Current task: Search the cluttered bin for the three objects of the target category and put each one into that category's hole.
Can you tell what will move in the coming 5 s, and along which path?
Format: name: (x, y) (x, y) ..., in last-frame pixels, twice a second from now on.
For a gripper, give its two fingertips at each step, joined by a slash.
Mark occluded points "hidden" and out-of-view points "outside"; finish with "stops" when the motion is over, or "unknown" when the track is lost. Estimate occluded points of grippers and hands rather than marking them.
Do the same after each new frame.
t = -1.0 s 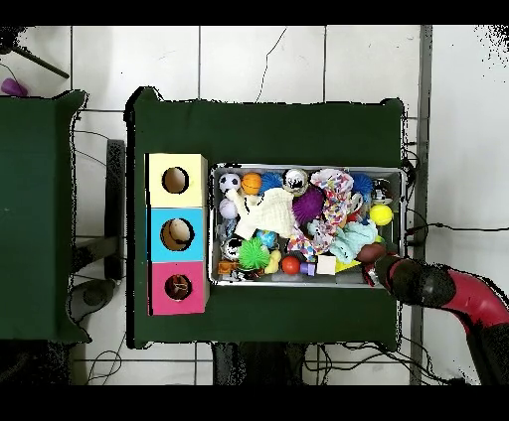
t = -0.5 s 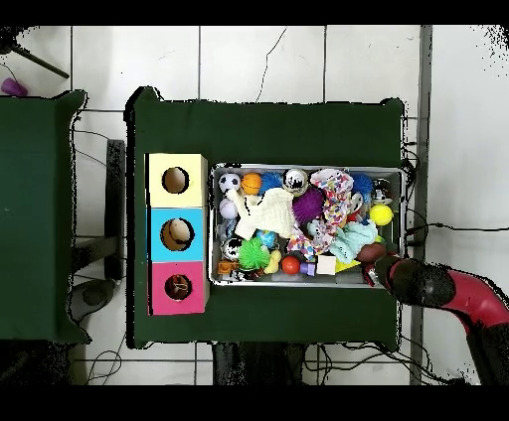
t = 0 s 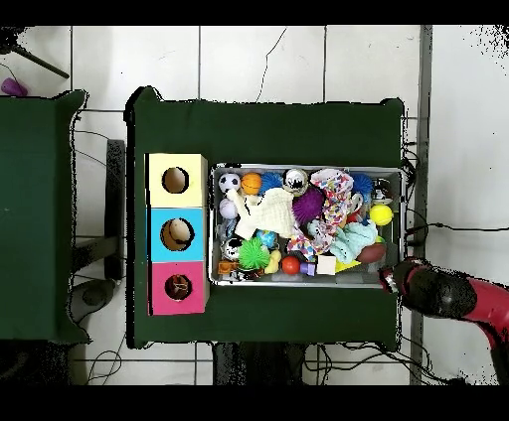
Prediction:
gripper: (374, 265)/(374, 265) (395, 269)/(395, 269) (394, 268)/(394, 268) (379, 266)/(379, 266) (366, 262)/(366, 262) (366, 268)/(374, 256) (369, 267)/(377, 255) (370, 269)/(380, 259) (371, 271)/(384, 265) (375, 276)/(389, 274) (377, 275)/(392, 278)

